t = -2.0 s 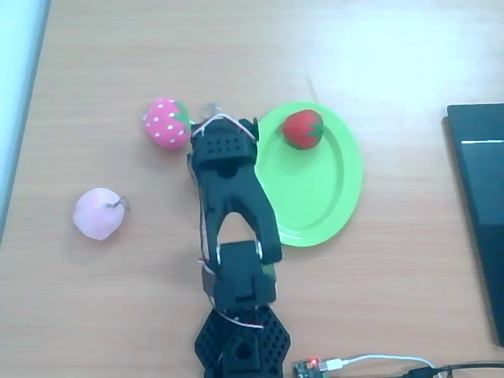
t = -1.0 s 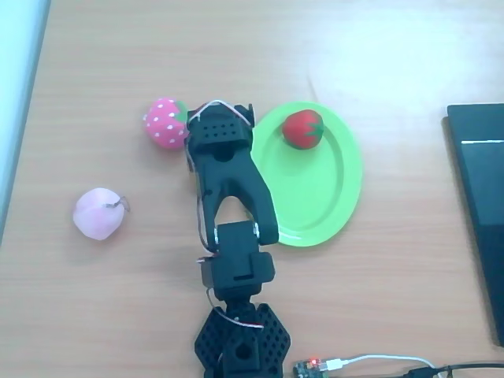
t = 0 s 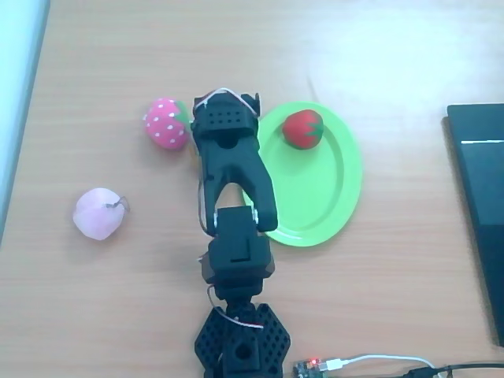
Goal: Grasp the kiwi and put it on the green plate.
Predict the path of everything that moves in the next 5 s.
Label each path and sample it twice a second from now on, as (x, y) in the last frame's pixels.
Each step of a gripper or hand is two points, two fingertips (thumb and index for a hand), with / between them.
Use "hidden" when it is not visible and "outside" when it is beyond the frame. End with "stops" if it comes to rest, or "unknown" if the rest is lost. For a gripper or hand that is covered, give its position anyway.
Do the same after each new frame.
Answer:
brown kiwi with sticker: (213, 149) (213, 149) (213, 149) (213, 149) (213, 149) (212, 144) (222, 145) (250, 165) (277, 178) (283, 187) (283, 187)
gripper: (222, 159)/(260, 155) (214, 159)/(262, 155) (209, 155)/(255, 151) (202, 141)/(246, 140) (201, 139)/(237, 138) (197, 139)/(230, 137) (211, 140)/(244, 138) (234, 167)/(268, 164) (259, 175)/(293, 174) (267, 189)/(301, 189) (266, 192)/(300, 191)

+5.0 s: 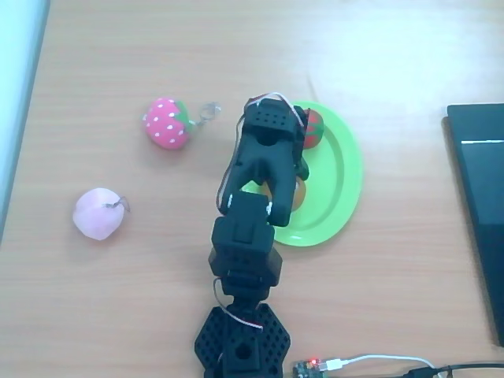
brown kiwi with sticker: (283, 187) (286, 185) (289, 187) (292, 193) (298, 196) stops
gripper: (266, 192)/(300, 191) (262, 185)/(304, 184) (268, 186)/(319, 185) (266, 186)/(316, 186) (249, 157)/(269, 154) (228, 140)/(228, 140) (195, 119)/(195, 119) (176, 119)/(176, 119) (212, 147)/(212, 147) (221, 178)/(221, 178) (220, 200)/(220, 200)

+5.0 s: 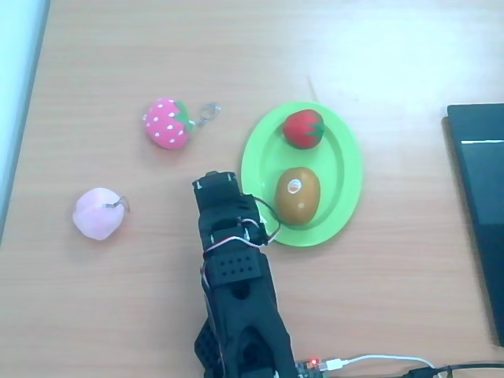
human hand: outside outside outside outside (485, 332)/(487, 302) (481, 320)/(484, 290) stops
gripper: (220, 200)/(220, 200) (220, 215)/(220, 215) (227, 255)/(227, 255) (206, 263)/(206, 263) (195, 265)/(195, 266) (170, 211)/(170, 211) (189, 199)/(189, 199) (191, 198)/(191, 198) (194, 197)/(194, 197) (199, 196)/(199, 196) (203, 213)/(203, 213)

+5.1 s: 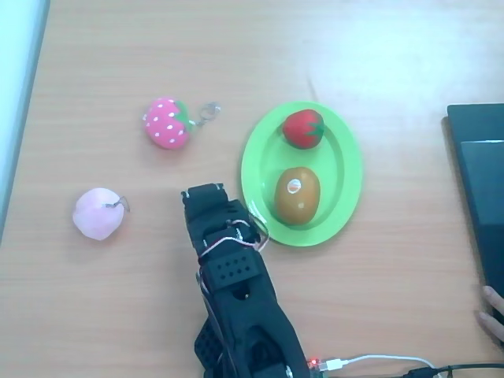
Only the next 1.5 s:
gripper: (205, 218)/(205, 218) (213, 233)/(213, 233) (218, 238)/(218, 238) (220, 238)/(220, 238)

